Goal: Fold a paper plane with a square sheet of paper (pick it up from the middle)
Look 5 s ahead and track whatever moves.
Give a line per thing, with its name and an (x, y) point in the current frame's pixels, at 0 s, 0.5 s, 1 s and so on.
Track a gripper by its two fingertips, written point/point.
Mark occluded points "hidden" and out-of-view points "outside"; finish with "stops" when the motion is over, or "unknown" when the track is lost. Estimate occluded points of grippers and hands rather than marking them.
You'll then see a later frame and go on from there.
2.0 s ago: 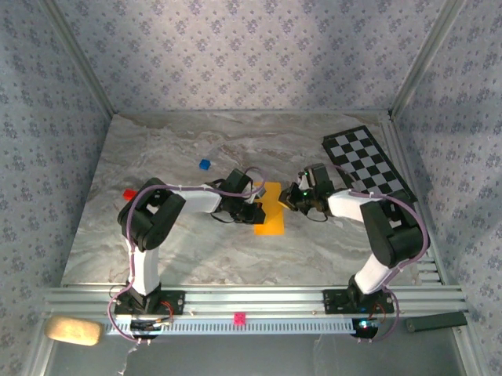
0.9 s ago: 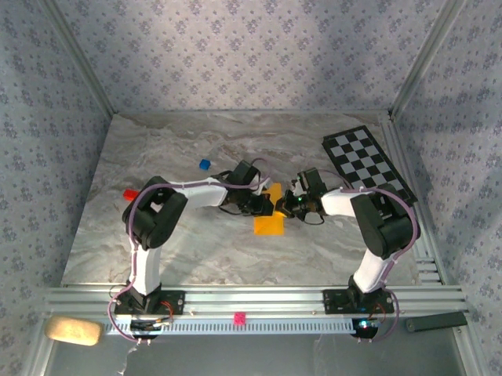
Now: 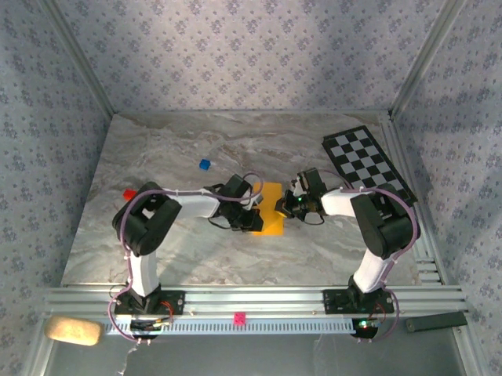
robot's left gripper: (261, 231)/(262, 231) (261, 226)/(261, 226) (263, 227)/(263, 227) (262, 227)/(262, 227) (263, 226)/(263, 226) (264, 216)/(266, 216) (261, 211)/(262, 211) (260, 216)/(260, 216) stops
robot's right gripper: (275, 210)/(276, 210) (276, 210)/(276, 210) (276, 210)/(276, 210) (267, 217)/(267, 217) (284, 203)/(284, 204) (286, 202)/(288, 204) (277, 219)/(281, 222) (276, 226)/(281, 229) (276, 228)/(283, 232) (275, 228)/(282, 232) (271, 212)/(278, 219)

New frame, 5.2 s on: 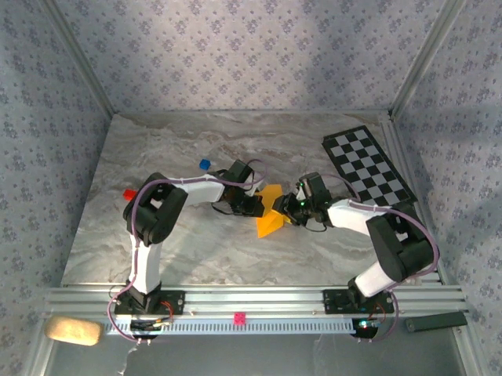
orange folded paper: (269, 209) (270, 210) (270, 210) (270, 210) (271, 210) (273, 209) (278, 208) (286, 195) (289, 200) (272, 208) (260, 215)
robot's left gripper: (262, 217)/(263, 217) (262, 217)/(262, 217) (262, 216)/(262, 216) (262, 216)/(262, 216) (258, 214)/(263, 214) (249, 206)/(257, 206) (237, 196)/(246, 196) (203, 191)/(221, 189) (176, 193)/(199, 184) (171, 196)/(192, 184) (207, 198)/(220, 191)
robot's right gripper: (273, 209)/(280, 215) (275, 207)/(280, 212) (277, 208)/(281, 211) (278, 208)/(279, 209) (279, 209)/(279, 209) (282, 209)/(282, 209) (286, 205)/(286, 205) (287, 188)/(287, 188) (282, 196)/(283, 196) (247, 213)/(255, 211) (276, 206)/(279, 207)

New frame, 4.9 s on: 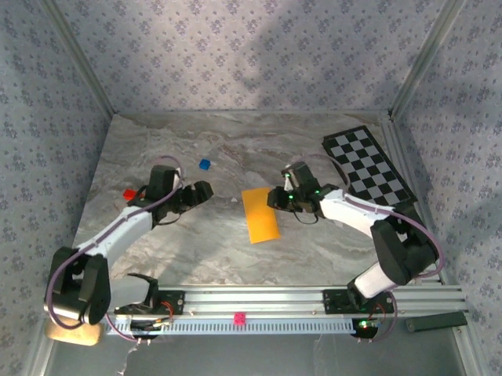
robot's left gripper: (196, 200)/(211, 191) (226, 203)/(237, 198) (231, 203)/(241, 197) (239, 207)/(248, 201) (244, 210)/(252, 205) (246, 209)/(252, 205) (246, 209)/(252, 205) (247, 209)/(253, 205) (248, 208)/(254, 203) (245, 213)/(252, 208) (247, 215)/(253, 211)
robot's right gripper: (268, 201)/(274, 203) (273, 213)/(273, 213) stops

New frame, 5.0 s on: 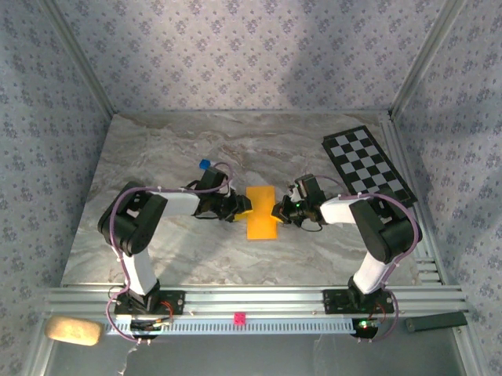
robot's left gripper: (247, 215)/(253, 211) (243, 219)/(250, 214) (250, 219)/(257, 214) (251, 214)/(259, 209) (252, 207)/(254, 206) (249, 208)/(249, 208) (246, 207)/(246, 207) (246, 207)/(246, 207) (246, 207)/(246, 207) (245, 207)/(246, 206) (234, 198)/(242, 192)
robot's right gripper: (272, 215)/(272, 215) (272, 215)/(272, 215) (272, 215)/(272, 215) (272, 215)/(272, 215) (271, 214)/(273, 216) (272, 204)/(282, 208) (247, 230)/(258, 219) (246, 236)/(253, 224) (249, 231)/(254, 225) (252, 227)/(252, 227) (252, 227)/(252, 227)

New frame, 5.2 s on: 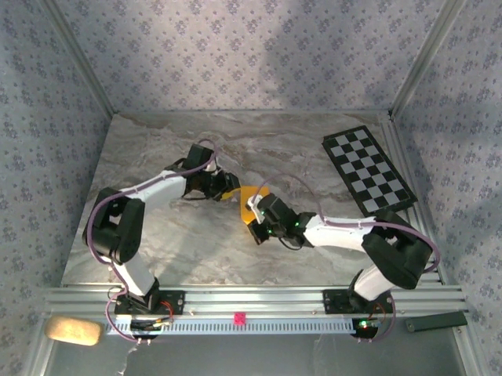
robot's left gripper: (233, 193)/(240, 188) (242, 182)/(245, 180) (250, 192)/(252, 191) (251, 200)/(252, 199) stops

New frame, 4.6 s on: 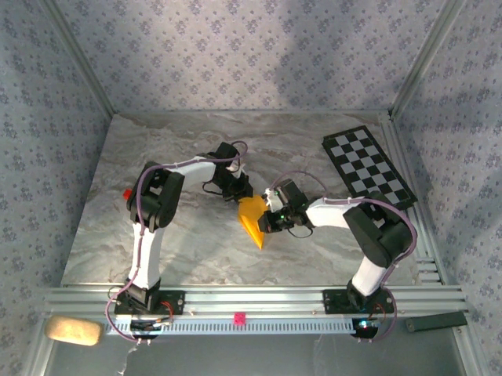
robot's left gripper: (251, 200)/(252, 199) (251, 200)/(252, 199) (251, 200)/(252, 199) (251, 200)/(252, 199) (251, 200)/(252, 199) (251, 200)/(252, 199) (244, 192)/(249, 190) (242, 205)/(242, 205) (247, 222)/(247, 222) stops

